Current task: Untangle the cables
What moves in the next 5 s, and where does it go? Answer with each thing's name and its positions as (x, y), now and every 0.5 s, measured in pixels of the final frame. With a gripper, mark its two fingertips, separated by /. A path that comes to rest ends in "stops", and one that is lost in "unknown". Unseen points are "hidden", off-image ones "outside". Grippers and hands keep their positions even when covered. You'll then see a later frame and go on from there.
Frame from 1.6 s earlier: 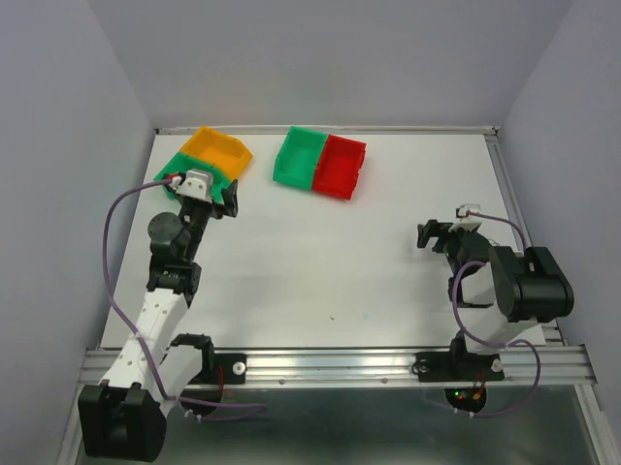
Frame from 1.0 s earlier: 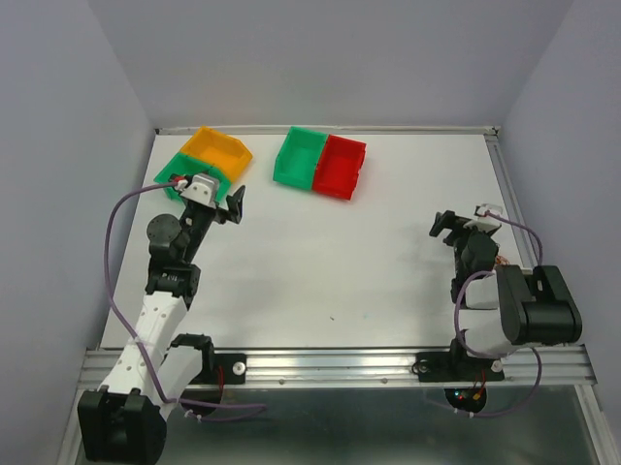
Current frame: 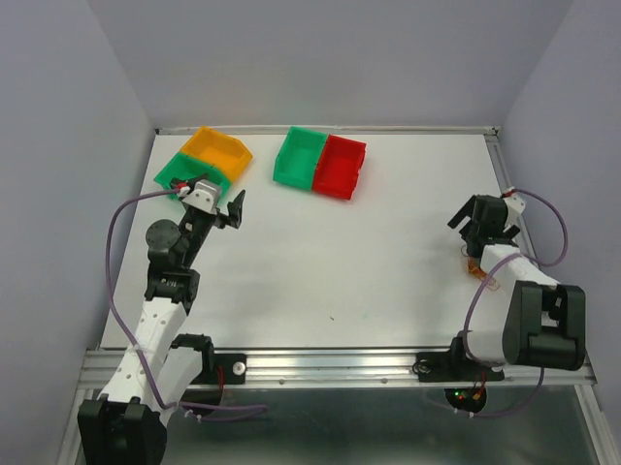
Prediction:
yellow cable: (479, 268) (455, 259) (431, 250) (407, 240) (407, 240) (373, 248) (325, 259) (325, 259) (329, 253) (325, 239) (313, 225)
long orange cable: (479, 268) (455, 259) (430, 249) (406, 239) (406, 239) (372, 247) (324, 258) (324, 258) (328, 254) (325, 243) (312, 232)
dark red cable: (479, 268) (454, 259) (429, 250) (404, 240) (404, 240) (370, 248) (322, 260) (322, 260) (327, 256) (325, 246) (312, 235)
dark brown cable: (478, 268) (451, 260) (424, 252) (397, 243) (397, 243) (365, 252) (318, 264) (318, 264) (324, 260) (324, 251) (314, 242)
dark brown cable: (478, 268) (452, 260) (426, 251) (400, 242) (400, 242) (368, 249) (321, 260) (321, 260) (326, 257) (324, 248) (312, 238)
orange and yellow cable bundle: (479, 268) (455, 259) (430, 249) (406, 239) (406, 239) (372, 247) (324, 258) (324, 258) (328, 254) (324, 243) (312, 231)
robot's left gripper: (208, 174)/(243, 189) (210, 175)/(244, 191) (213, 176)/(246, 192) (213, 176)/(246, 193) (217, 177)/(249, 195) (237, 183)/(264, 206) (286, 202)/(303, 230) (294, 213)/(308, 241) (295, 216)/(309, 243) (292, 202)/(309, 233) (281, 191)/(303, 225)
robot's right gripper: (461, 221)/(486, 241) (467, 240)/(487, 256) (442, 233)/(443, 233) (401, 216)/(430, 221) (409, 222)/(437, 231) (374, 245)/(381, 245) (343, 241)/(361, 236) (335, 261)/(342, 258) (338, 251)/(338, 251) (328, 182)/(328, 182) (310, 189)/(310, 189)

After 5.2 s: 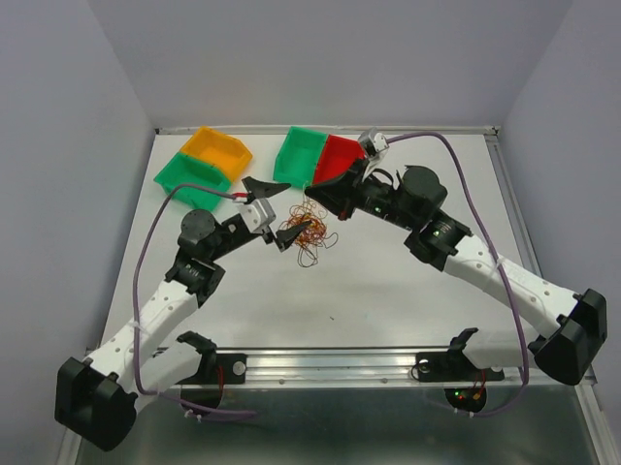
yellow cable: (308, 219) (300, 222) (317, 164) (345, 104) (353, 105) (356, 115) (414, 105) (409, 154) (360, 250) (335, 313) (321, 319)
long orange cable: (308, 228) (298, 237) (306, 223) (331, 205) (338, 210) (342, 220) (312, 189) (298, 200) (304, 230) (315, 252) (310, 258)
dark red cable: (308, 231) (298, 240) (306, 227) (331, 210) (338, 216) (342, 226) (309, 195) (293, 199) (300, 227) (311, 248) (308, 256)
dark brown cable: (310, 238) (301, 246) (310, 237) (335, 215) (343, 219) (347, 229) (312, 202) (293, 206) (297, 230) (308, 250) (305, 257)
dark brown cable: (308, 233) (299, 242) (309, 232) (332, 213) (339, 218) (342, 228) (307, 199) (288, 200) (295, 225) (307, 244) (304, 251)
orange and yellow cable bundle: (307, 226) (297, 236) (305, 222) (331, 204) (337, 209) (341, 219) (310, 190) (293, 195) (298, 223) (310, 243) (308, 250)
robot's left gripper: (291, 185)/(311, 219) (304, 187)/(316, 207) (313, 206)/(323, 222) (332, 229)/(334, 233) (311, 204)/(326, 232) (329, 225)/(329, 225) (292, 199)/(292, 199) (261, 199)/(261, 199) (279, 212)/(279, 212) (293, 231)/(293, 231) (297, 231)/(297, 231)
robot's right gripper: (304, 190)/(304, 190) (292, 193)/(292, 193) (310, 102)/(310, 102) outside (389, 18)/(389, 18) (376, 27)/(376, 27) (485, 12)/(485, 12) (491, 46)/(491, 46) (383, 220)/(401, 221) (346, 244)/(366, 233) (319, 260)/(330, 243)

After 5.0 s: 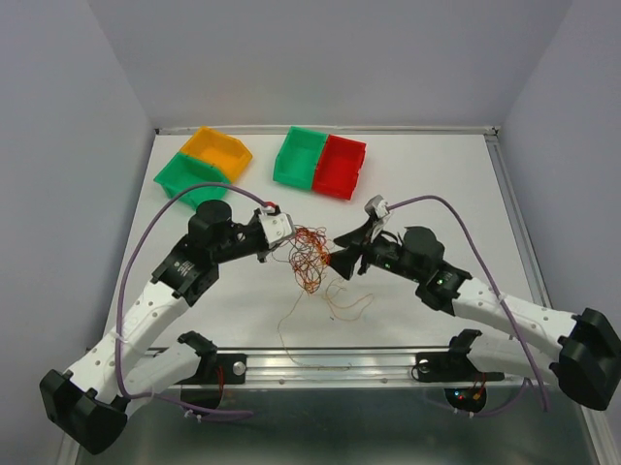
yellow cable: (321, 319) (323, 319) (323, 318) (331, 312) (353, 291) (357, 276) (353, 275) (354, 281) (355, 283) (359, 298) (360, 295)
long orange cable: (310, 258) (315, 251) (316, 248) (331, 238) (385, 230) (391, 236) (357, 234) (335, 228) (334, 226) (332, 220) (333, 214)
dark red cable: (308, 256) (312, 249) (313, 246) (322, 241) (317, 214) (287, 200) (278, 208) (281, 210) (277, 201) (309, 214) (335, 223)
dark brown cable: (305, 257) (310, 251) (310, 250) (320, 246) (325, 233) (296, 219) (285, 225) (286, 230) (288, 224) (319, 235) (341, 236)
dark brown cable: (304, 251) (309, 245) (309, 243) (316, 240) (299, 210) (273, 201) (270, 212) (275, 215) (270, 206) (307, 222) (338, 230)
orange and yellow cable bundle: (308, 250) (312, 244) (312, 241) (320, 234) (284, 198) (260, 190) (260, 200) (263, 202) (259, 192) (300, 214) (334, 232)
robot's left gripper: (297, 231)/(297, 231) (297, 230)/(297, 230) (298, 231)/(298, 231) (300, 230)/(300, 231) (269, 201)/(269, 201) (226, 183)/(226, 183) (248, 197)/(248, 197) (257, 201)/(257, 201) (261, 193)/(261, 193) (228, 175)/(240, 185) (255, 197)/(275, 226)
robot's right gripper: (319, 260)/(330, 243) (342, 255)/(355, 234) (322, 255)/(329, 246) (344, 228)/(344, 228) (418, 226)/(418, 226) (447, 234)/(447, 234) (388, 230)/(420, 233) (314, 260)/(327, 235) (300, 242)/(301, 241) (322, 199)/(322, 199) (331, 97)/(331, 97)

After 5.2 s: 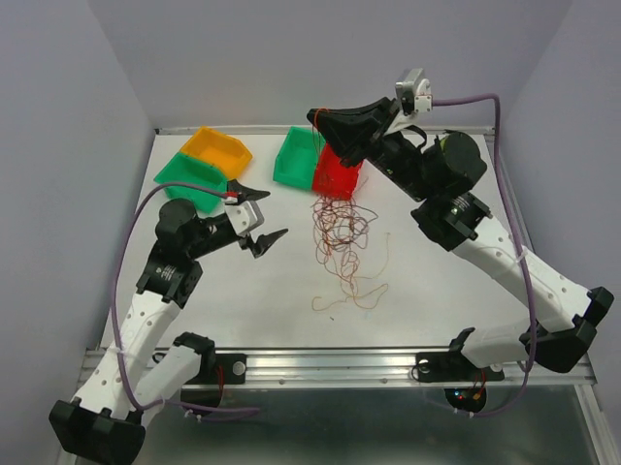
long orange cable: (335, 213) (306, 176) (345, 128) (424, 107) (448, 147) (422, 160) (428, 161) (420, 158) (398, 135) (420, 146) (450, 224)
dark red cable: (338, 221) (330, 204) (323, 183) (329, 202) (350, 238) (375, 247) (376, 253) (376, 256) (318, 219) (288, 225) (334, 262)
dark brown cable: (343, 230) (336, 216) (324, 206) (323, 235) (337, 262) (350, 264) (354, 263) (353, 260) (314, 233) (282, 221) (305, 258)
dark brown cable: (341, 226) (329, 212) (315, 202) (318, 225) (335, 246) (352, 254) (357, 257) (359, 253) (304, 218) (252, 230) (233, 205)
orange and yellow cable bundle: (337, 232) (291, 214) (267, 178) (243, 196) (241, 205) (242, 209) stops
robot's left gripper: (271, 194)/(288, 228) (319, 192)/(327, 212) (297, 187)/(315, 205) (291, 197)/(308, 212) (290, 192)/(309, 211) (333, 230)/(340, 257) (337, 230)/(346, 255) (348, 233)/(350, 236) (311, 195)/(311, 195) (219, 185)/(219, 185) (201, 172)/(201, 172)
robot's right gripper: (309, 110)/(309, 110) (283, 112)/(283, 112) (362, 72)/(362, 72) (477, 15)/(477, 15) (515, 49)/(515, 49) (462, 69)/(462, 69) (460, 71)/(460, 71) (456, 71)/(456, 71) (446, 77)/(446, 77) (527, 88)/(527, 88) (516, 165)/(516, 165)

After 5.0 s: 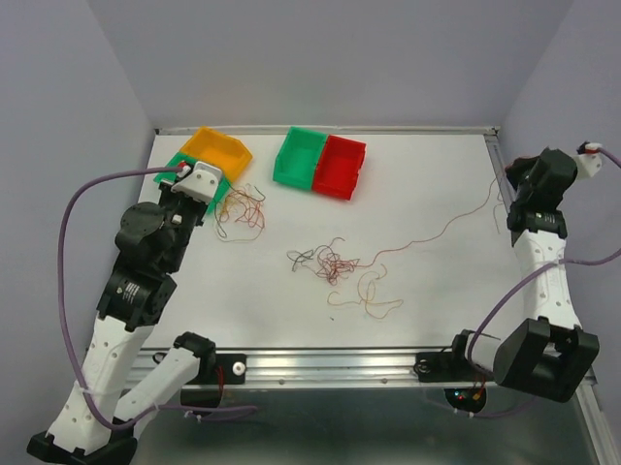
yellow cable: (366, 295) (366, 295) (366, 295) (366, 295) (366, 295) (366, 295) (365, 286) (356, 239) (338, 177) (334, 162) (332, 173)
long orange cable: (450, 224) (435, 246) (449, 233) stops
dark red cable: (334, 263) (346, 257) stops
dark brown cable: (233, 205) (260, 206) (255, 233) (251, 252) stops
robot's left gripper: (198, 173)/(198, 173) (235, 175)/(235, 175) (250, 205)/(251, 207) (278, 216)/(289, 235) (287, 226)/(297, 244) (285, 223)/(296, 242) (284, 227)/(295, 245) (271, 215)/(285, 232) (248, 201)/(265, 214) stops
robot's right gripper: (520, 160)/(520, 160) (462, 169)/(486, 188) (380, 236)/(403, 235) (362, 280)/(392, 277) (361, 280)/(390, 276) (365, 279)/(373, 278) (366, 268)/(366, 268) (348, 201)/(348, 201) (332, 147)/(332, 147) (341, 142)/(341, 142) (341, 162)/(341, 162)

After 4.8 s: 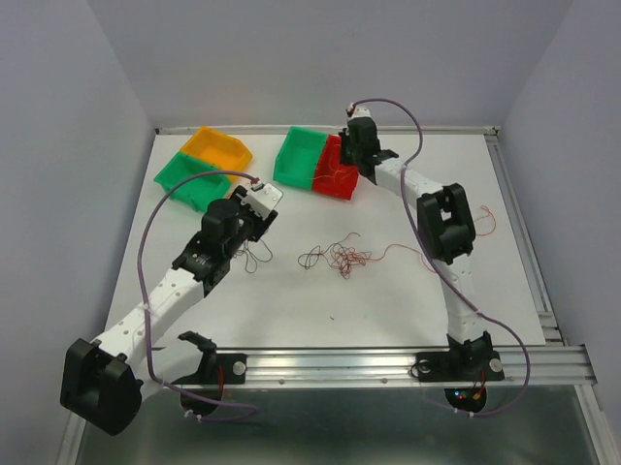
yellow cable: (334, 171) (329, 176) (329, 176) (329, 176) (333, 170) (337, 165) (340, 162) (343, 157) (345, 158) stops
orange and yellow cable bundle: (243, 207) (243, 207) (243, 207) (245, 212) (249, 218) stops
red bin: (340, 167) (341, 167) (341, 166) (342, 166) (344, 162) (346, 158) stops
robot's left gripper: (247, 201)/(264, 213) (248, 202)/(265, 215) (249, 202)/(266, 215) (248, 202)/(265, 215) (229, 199)/(248, 209) (231, 199)/(250, 210) stops
robot's right gripper: (342, 154)/(342, 154) (339, 160)/(341, 160) (333, 147)/(344, 146) (309, 164)/(328, 156) (300, 191)/(314, 177) (308, 190)/(312, 185) (313, 178)/(313, 178) (337, 154)/(337, 154) (341, 160)/(341, 160) (335, 164)/(342, 163) (331, 155)/(347, 151)

